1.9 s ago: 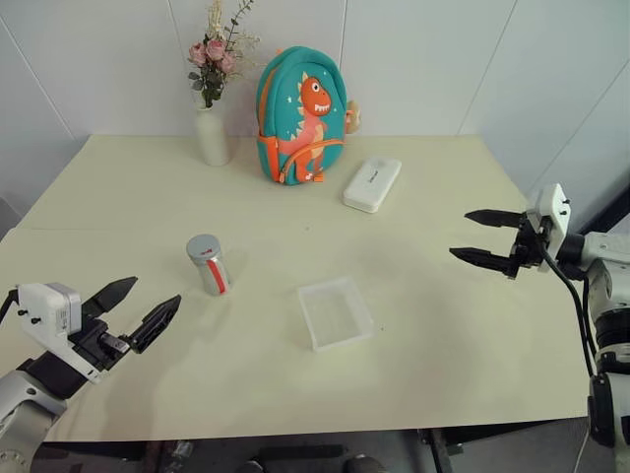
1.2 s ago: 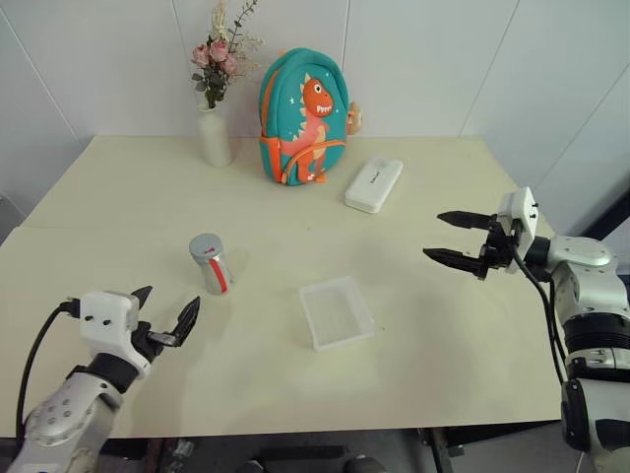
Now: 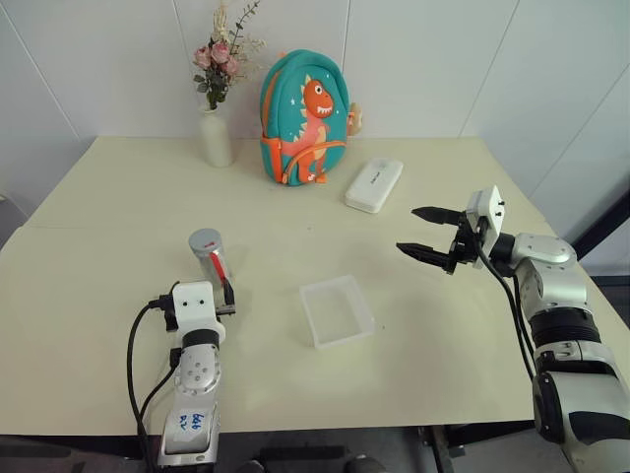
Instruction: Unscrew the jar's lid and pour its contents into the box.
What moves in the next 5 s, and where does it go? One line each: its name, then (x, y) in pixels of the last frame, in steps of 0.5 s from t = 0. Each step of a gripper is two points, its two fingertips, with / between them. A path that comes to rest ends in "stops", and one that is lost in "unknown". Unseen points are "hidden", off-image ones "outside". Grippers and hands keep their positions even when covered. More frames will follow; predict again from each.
silver jar with red stripe: (214, 264) (210, 260) (204, 257) (199, 255) (199, 255) (199, 255) (210, 247) (221, 239) (237, 229) (288, 248) (311, 254)
round gray lid: (205, 241) (202, 236) (195, 234) (190, 233) (190, 233) (190, 233) (201, 223) (212, 214) (228, 202) (287, 222) (312, 227)
left gripper: (178, 282)/(224, 278) (179, 274)/(225, 271) (171, 270)/(218, 267) (165, 279)/(214, 277) (178, 261)/(225, 257) (169, 251)/(216, 246) (185, 238)/(225, 236) (201, 225)/(235, 226) (222, 210)/(252, 217) (284, 227)/(303, 244) (308, 232)/(326, 253)
right gripper: (411, 211)/(396, 244) (410, 211)/(394, 244) (410, 210)/(394, 243) (411, 211)/(394, 242) (408, 212)/(392, 244) (408, 213)/(392, 245) (406, 209)/(388, 242) (404, 206)/(384, 238) (401, 199)/(377, 232) (376, 176)/(340, 199) (349, 189)/(309, 211)

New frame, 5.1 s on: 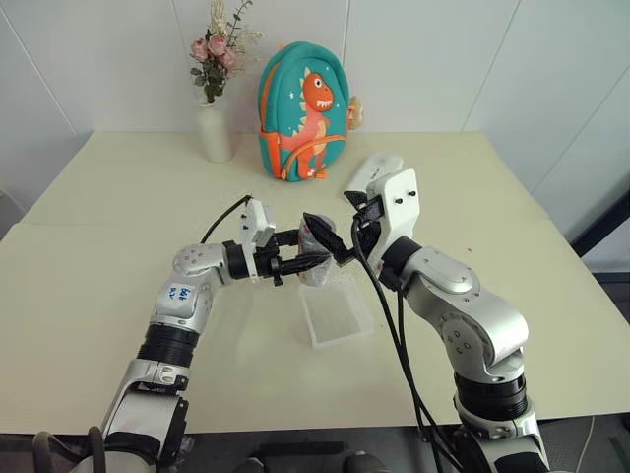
silver jar with red stripe: (315, 255) (321, 251) (323, 252) (326, 265) (328, 273) (328, 273) (327, 272) (331, 271) (330, 270) (322, 268) (319, 269)
round gray lid: (317, 228) (325, 225) (326, 225) (328, 236) (332, 245) (331, 246) (330, 245) (333, 244) (333, 243) (325, 242) (322, 242)
left gripper: (313, 234)/(331, 255) (318, 231)/(335, 253) (318, 232)/(336, 252) (323, 241)/(340, 267) (327, 249)/(343, 277) (325, 249)/(341, 278) (324, 248)/(341, 277) (328, 247)/(345, 276) (327, 246)/(344, 275) (320, 245)/(337, 272) (317, 246)/(335, 273)
right gripper: (344, 192)/(303, 214) (333, 204)/(293, 227) (328, 206)/(300, 222) (322, 217)/(301, 239) (317, 227)/(304, 255) (314, 228)/(303, 273) (315, 212)/(309, 256) (300, 215)/(294, 259) (307, 219)/(301, 260) (328, 219)/(322, 261) (335, 216)/(330, 259)

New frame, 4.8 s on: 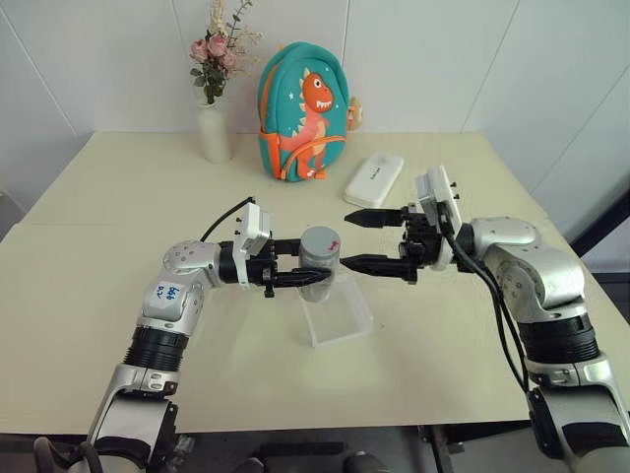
right gripper: (345, 218)/(340, 260) (320, 214)/(316, 256) (324, 215)/(320, 257) (328, 216)/(323, 258) (339, 216)/(332, 258) (336, 209)/(329, 252) (292, 216)/(286, 259) (301, 214)/(293, 257) (317, 216)/(310, 258) (335, 218)/(328, 261) (329, 207)/(323, 252)

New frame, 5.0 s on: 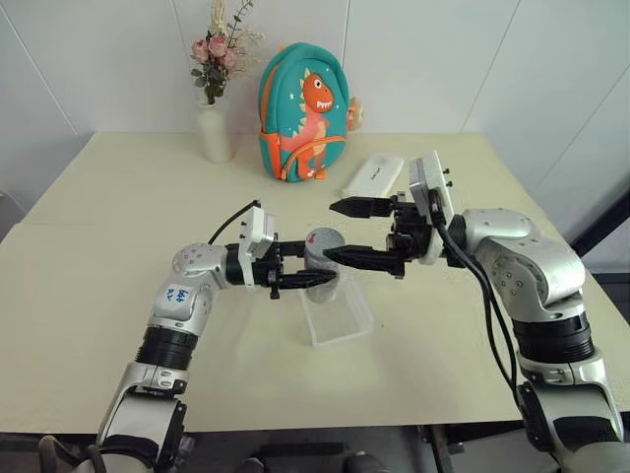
round gray lid: (325, 243) (334, 239) (335, 238) (333, 239) (331, 241) (329, 242) (328, 243) (328, 244) (329, 244) (330, 242) (337, 219)
right gripper: (329, 207)/(323, 252) (306, 216)/(300, 258) (300, 212)/(294, 256) (310, 213)/(304, 255) (319, 215)/(313, 258) (329, 218)/(322, 260) (330, 217)/(324, 259) (326, 219)/(320, 262) (319, 220)/(313, 262) (312, 222)/(307, 257) (317, 203)/(313, 235)

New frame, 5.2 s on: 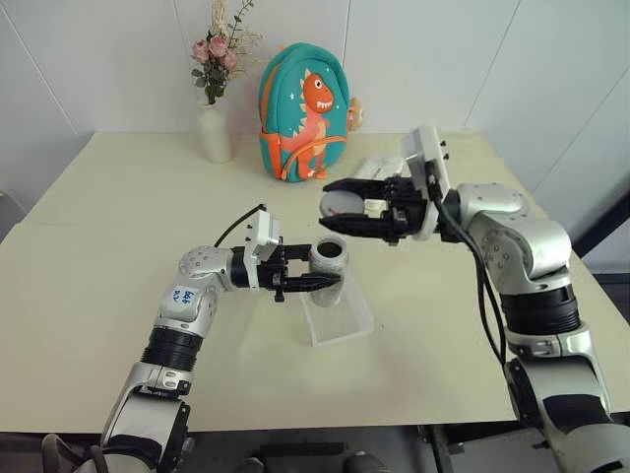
silver jar with red stripe: (328, 271) (298, 252) (277, 236) (263, 229) (290, 228) (336, 242) (348, 225) (362, 234) (372, 249) (360, 240) (314, 185)
round gray lid: (342, 205) (411, 238) (448, 290) (452, 293) (457, 295) (460, 296) (460, 296) (467, 300) (464, 298) stops
left gripper: (326, 251)/(342, 279) (296, 233)/(314, 258) (274, 220)/(292, 240) (261, 211)/(279, 235) (294, 212)/(301, 245) (337, 256)/(354, 234) (354, 221)/(366, 232) (366, 235)/(379, 246) (369, 252)/(384, 269) (360, 243)/(373, 258) (304, 174)/(328, 194)
right gripper: (322, 189)/(318, 221) (401, 223)/(387, 243) (443, 277)/(425, 286) (463, 278)/(428, 292) (458, 279)/(438, 320) (474, 280)/(454, 322) (474, 265)/(450, 305) (469, 261)/(446, 301) (462, 258)/(441, 298) (454, 254)/(435, 294) (453, 258)/(438, 298)

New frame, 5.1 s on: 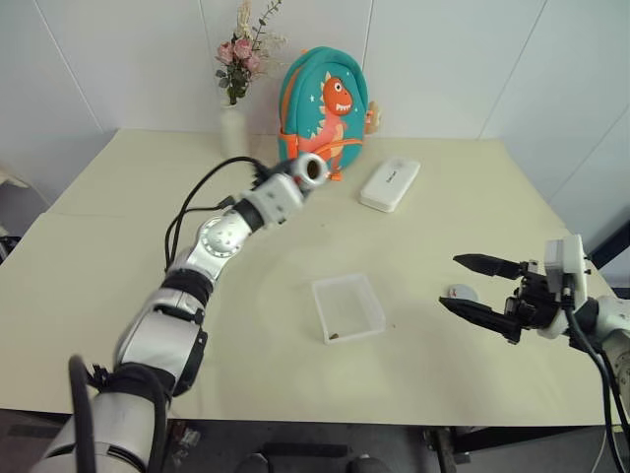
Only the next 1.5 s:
silver jar with red stripe: (304, 173) (258, 229) (270, 256) (267, 256)
left gripper: (293, 160)/(319, 181) (247, 215)/(272, 223) (261, 240)/(286, 260) (253, 250)/(275, 277)
right gripper: (453, 258)/(439, 299) (464, 243)/(457, 287) (457, 245)/(450, 287) (456, 247)/(450, 288)

